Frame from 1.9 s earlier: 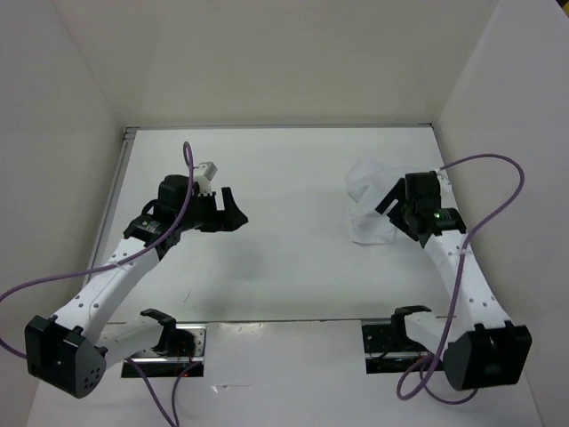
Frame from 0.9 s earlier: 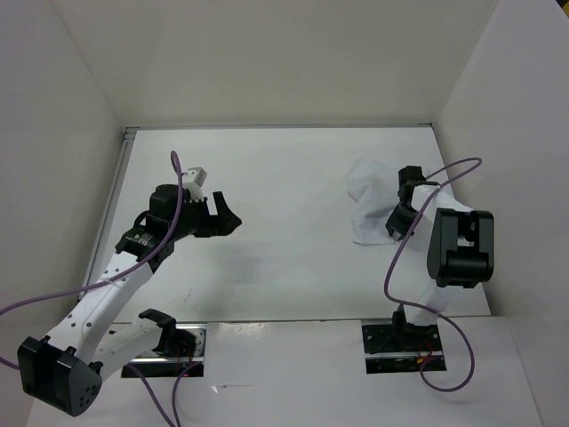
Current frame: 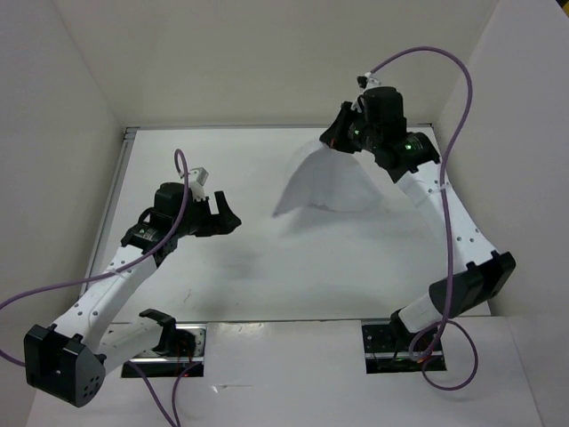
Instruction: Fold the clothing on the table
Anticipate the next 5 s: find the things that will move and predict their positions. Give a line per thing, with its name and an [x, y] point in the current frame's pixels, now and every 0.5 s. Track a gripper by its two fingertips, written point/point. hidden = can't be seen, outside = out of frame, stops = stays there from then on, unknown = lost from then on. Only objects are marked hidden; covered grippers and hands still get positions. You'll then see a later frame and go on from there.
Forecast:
white cloth garment: [327, 181] [287, 212] [299, 242] [297, 243] [299, 241] [297, 231] [296, 227] [296, 227] [297, 222] [296, 175] [298, 175]
robot's left gripper: [215, 223]/[240, 221] [216, 223]/[239, 221] [226, 231]/[237, 230] [237, 251]/[256, 248] [265, 265]/[265, 265] [260, 232]/[275, 230] [252, 247]/[261, 245] [261, 254]/[269, 253] [268, 245]/[268, 245] [241, 156]/[241, 156] [243, 126]/[243, 126]
robot's right gripper: [322, 136]/[322, 136] [332, 201]/[332, 201] [362, 241]/[362, 241] [352, 243]/[352, 243] [342, 249]/[342, 249] [335, 250]/[335, 250] [333, 251]/[333, 251] [335, 251]/[335, 251] [336, 242]/[336, 242] [356, 153]/[356, 153] [358, 117]/[358, 117]

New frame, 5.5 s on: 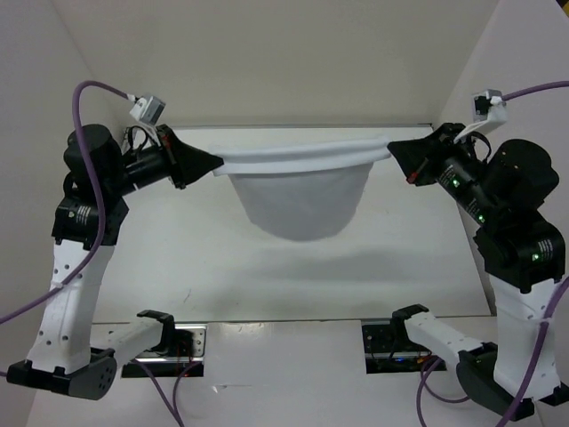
white cloth garment: [300, 184] [289, 215] [291, 217] [293, 221] [292, 232] [293, 238] [294, 239] [294, 239] [292, 230] [287, 214] [282, 211]
robot's left gripper: [223, 157]/[223, 157] [248, 175]/[248, 175] [248, 179]/[248, 179] [248, 212]/[248, 212] [246, 230]/[246, 230] [243, 247]/[251, 245] [245, 212]/[247, 212] [259, 206]/[259, 206] [257, 221]/[257, 221] [252, 197]/[252, 197] [238, 194]/[238, 194]
robot's right gripper: [390, 140]/[390, 140] [341, 170]/[341, 170] [342, 173]/[342, 173] [347, 219]/[347, 219] [346, 238]/[346, 238] [342, 253]/[343, 253] [339, 225]/[349, 226] [331, 236]/[343, 238] [327, 236]/[338, 239] [322, 208]/[333, 211] [335, 201]/[347, 205]

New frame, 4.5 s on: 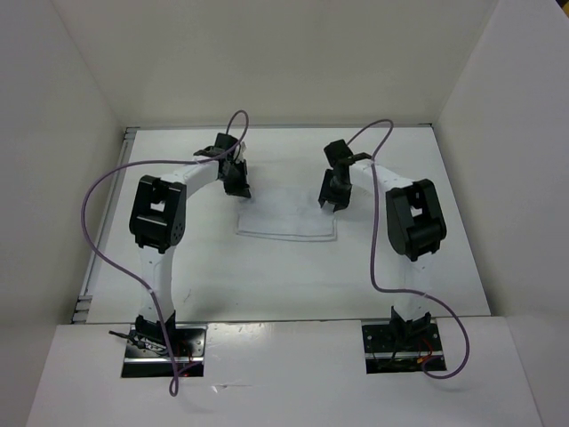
robot's left gripper: [250, 196]/[250, 196] [238, 194]/[238, 194] [237, 192]/[237, 192] [254, 177]/[254, 177] [278, 204]/[278, 204] [280, 190]/[280, 190] [284, 194]/[284, 194] [284, 194]/[293, 193] [242, 179]/[242, 179] [240, 213]/[240, 213] [254, 217]/[254, 217]
robot's right gripper: [323, 206]/[334, 209] [334, 203]/[346, 207] [325, 208]/[334, 212] [324, 217]/[324, 217] [324, 218]/[324, 218] [325, 218]/[325, 218] [324, 194]/[324, 194] [308, 188]/[308, 188] [309, 189]/[309, 189] [306, 190]/[306, 190] [285, 200]/[285, 200]

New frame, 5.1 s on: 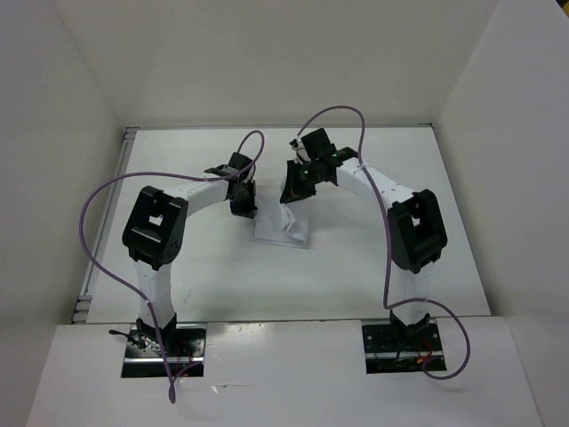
white cloth garment: [281, 216] [279, 217] [278, 219] [278, 219] [277, 219] [276, 219] [274, 219] [272, 219] [271, 219] [262, 210] [262, 208]
robot's left gripper: [254, 217]/[254, 217] [255, 217]/[255, 217] [241, 206]/[241, 206] [261, 179]/[261, 179] [269, 229]/[269, 229] [263, 232]/[263, 232] [255, 227]/[255, 227] [251, 231]/[251, 231] [250, 229]/[250, 229] [249, 225]/[249, 225] [232, 195]/[245, 195]
robot's right gripper: [282, 202]/[282, 202] [263, 209]/[263, 209] [249, 210]/[255, 211] [276, 172]/[276, 172] [284, 190]/[284, 190] [276, 207]/[276, 207] [274, 210]/[274, 210] [264, 195]/[264, 195] [251, 203]/[251, 203] [241, 189]/[241, 189] [306, 130]/[311, 130]

